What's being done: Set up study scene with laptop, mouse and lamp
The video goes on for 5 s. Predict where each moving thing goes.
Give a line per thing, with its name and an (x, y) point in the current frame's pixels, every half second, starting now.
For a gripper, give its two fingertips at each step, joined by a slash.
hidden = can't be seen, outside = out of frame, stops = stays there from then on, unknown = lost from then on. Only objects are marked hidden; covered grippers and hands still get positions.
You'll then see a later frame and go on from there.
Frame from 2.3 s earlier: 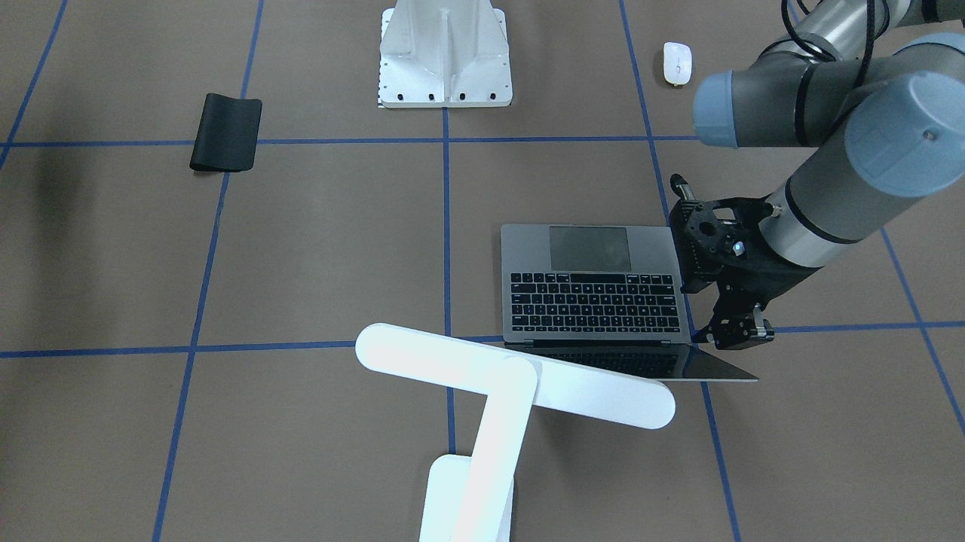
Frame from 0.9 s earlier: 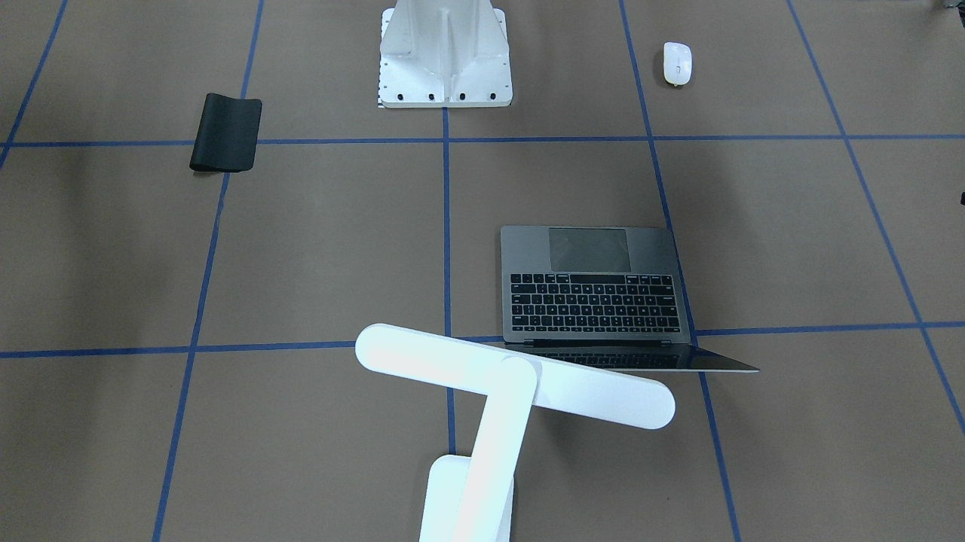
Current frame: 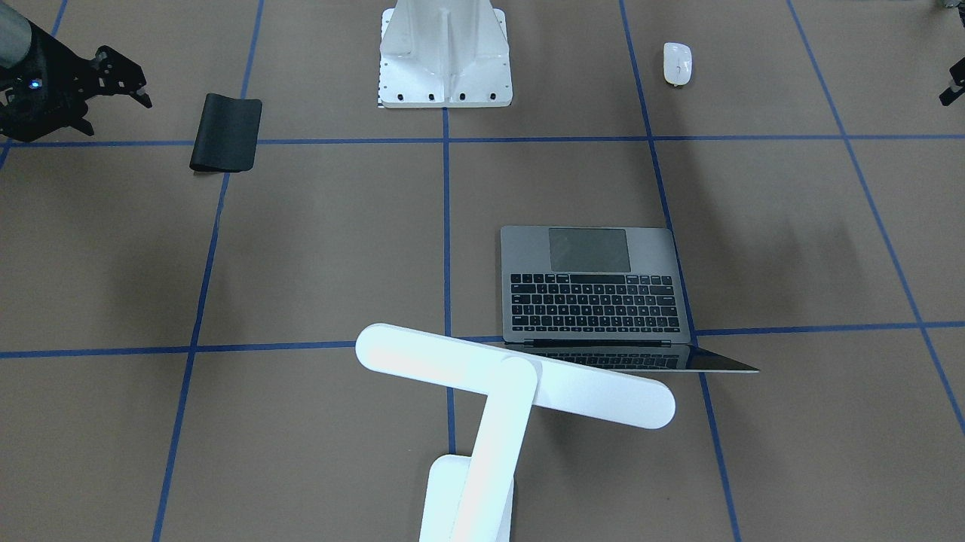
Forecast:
robot's left gripper: outside/(945, 104) outside/(928, 108) (917, 131)/(870, 130) (826, 128)/(779, 129) (801, 125)/(755, 121) (788, 124)/(742, 116) stops
robot's right gripper: (140, 99)/(85, 125) (158, 109)/(103, 133) (152, 112)/(96, 132) (156, 114)/(99, 131) (181, 108)/(126, 120) (191, 129)/(140, 139) (207, 143)/(159, 150) (213, 139)/(174, 145) (216, 132)/(181, 138) (213, 130)/(182, 135) (213, 128)/(186, 132)

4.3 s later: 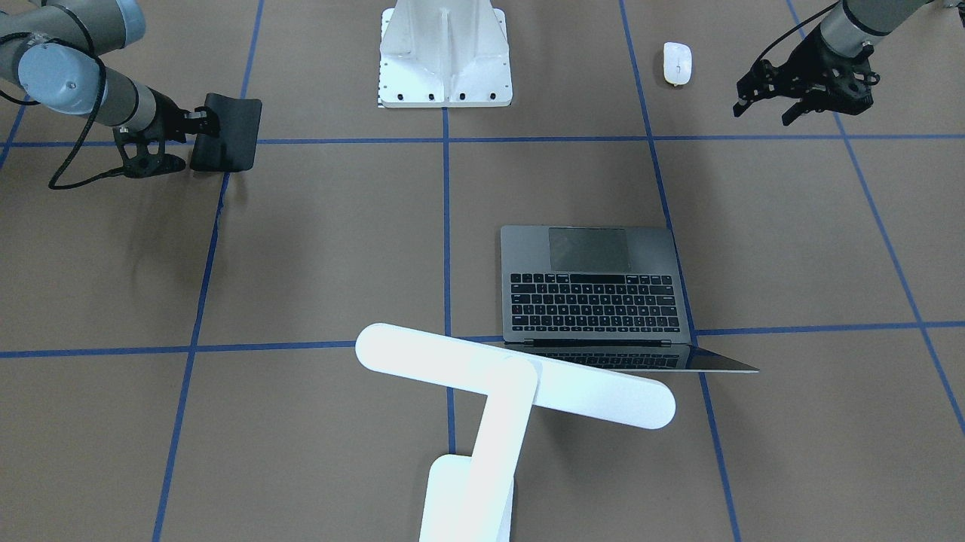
black mouse pad: (226, 132) (226, 132) (226, 133) (224, 138) (229, 146) (256, 169) (282, 191) (306, 222) (328, 261) (338, 259) (346, 251)
robot's left gripper: (782, 123)/(737, 114) (782, 123)/(737, 114) (783, 122)/(738, 113) (784, 122)/(739, 113) (784, 122)/(739, 113) (787, 118)/(742, 114) (782, 113)/(736, 113) (779, 89)/(734, 86) (742, 66)/(700, 61) (720, 51)/(679, 45) (714, 46)/(673, 38)
robot's right gripper: (213, 131)/(182, 137) (214, 128)/(183, 133) (207, 129)/(194, 131) (202, 129)/(198, 130) (200, 130)/(199, 130) (207, 132)/(206, 132) (263, 153)/(262, 153) (296, 193)/(295, 194) (315, 232)/(314, 232) (325, 252)/(323, 253) (334, 262)/(333, 262)

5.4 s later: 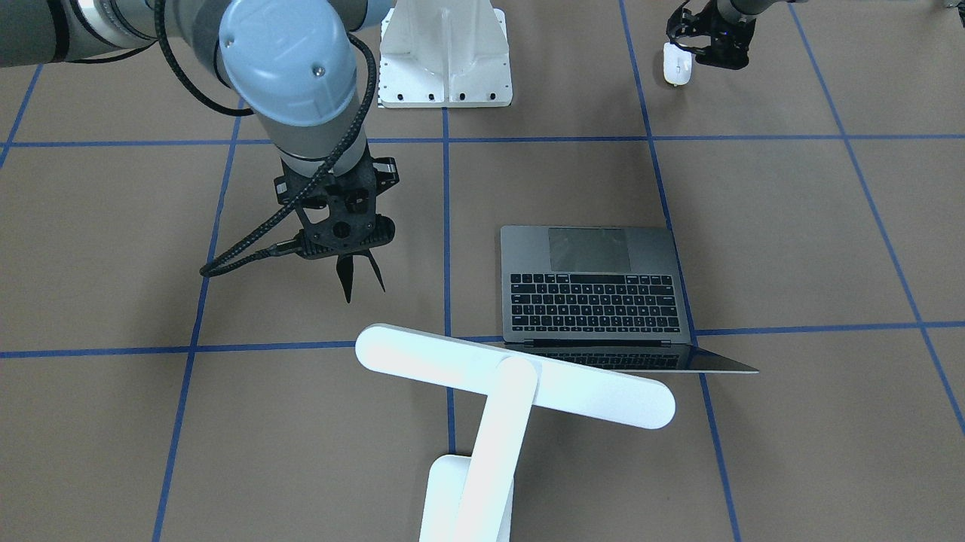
black mouse pad: (353, 245) (350, 247) (354, 263) (357, 274) stops
robot's left gripper: (715, 47)/(674, 39) (711, 47)/(671, 39) (706, 46)/(666, 38) (706, 48)/(665, 40) (707, 50)/(667, 43) (699, 56)/(660, 48) (696, 58)/(660, 50) (697, 60)/(662, 53) (694, 62)/(661, 56) stops
robot's right gripper: (346, 206)/(345, 207) (331, 186)/(329, 186) (342, 182)/(307, 189) (358, 176)/(286, 191) (352, 181)/(281, 196) (350, 185)/(280, 200) (350, 185)/(279, 200) (346, 187)/(275, 202) stops

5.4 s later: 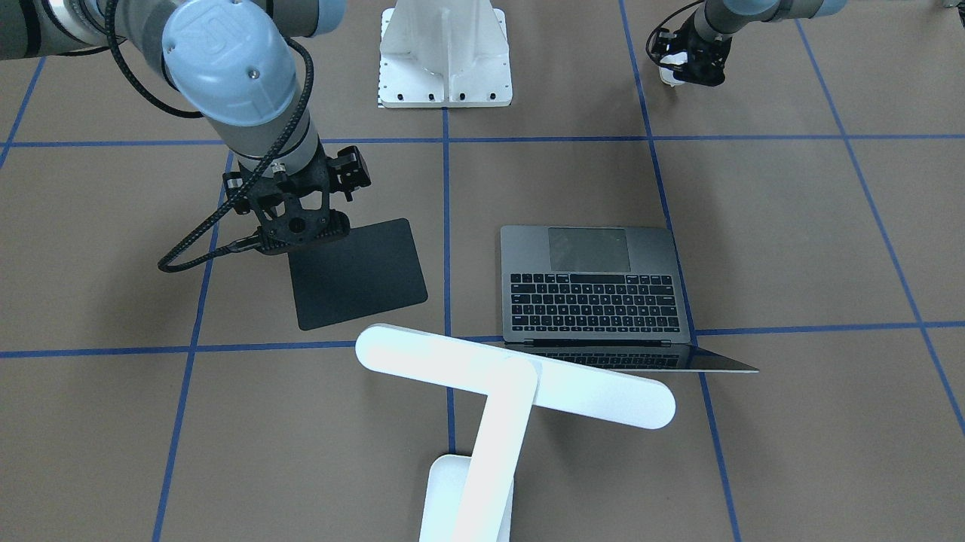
white computer mouse: (674, 65) (670, 77) (666, 89) (648, 109) (598, 145) (547, 182) (494, 213) (438, 241) (383, 268) (377, 275) (377, 280)
robot's left gripper: (685, 63)/(659, 57) (684, 66)/(658, 59) (682, 87)/(655, 77) (640, 118)/(611, 109) (593, 151)/(561, 142) (543, 190)/(508, 181) (477, 223)/(440, 218) (418, 241)/(380, 239) (394, 252)/(357, 254) (393, 255)/(349, 256) (408, 244)/(352, 241)
robot's right gripper: (343, 192)/(273, 208) (336, 189)/(266, 206) (255, 217)/(180, 240) (169, 237)/(88, 264) (126, 252)/(48, 279) (87, 259)/(6, 285) (19, 266)/outside outside outside outside outside

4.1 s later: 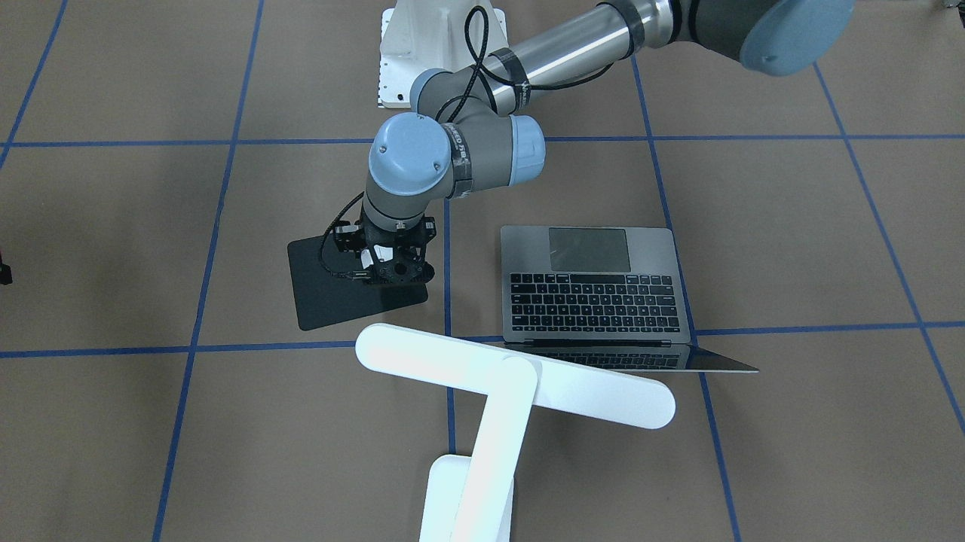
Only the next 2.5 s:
robot's left gripper: (393, 254)/(356, 255) (395, 254)/(346, 255) (419, 241)/(362, 237) (592, 215)/(533, 198) (889, 255)/(824, 238) outside

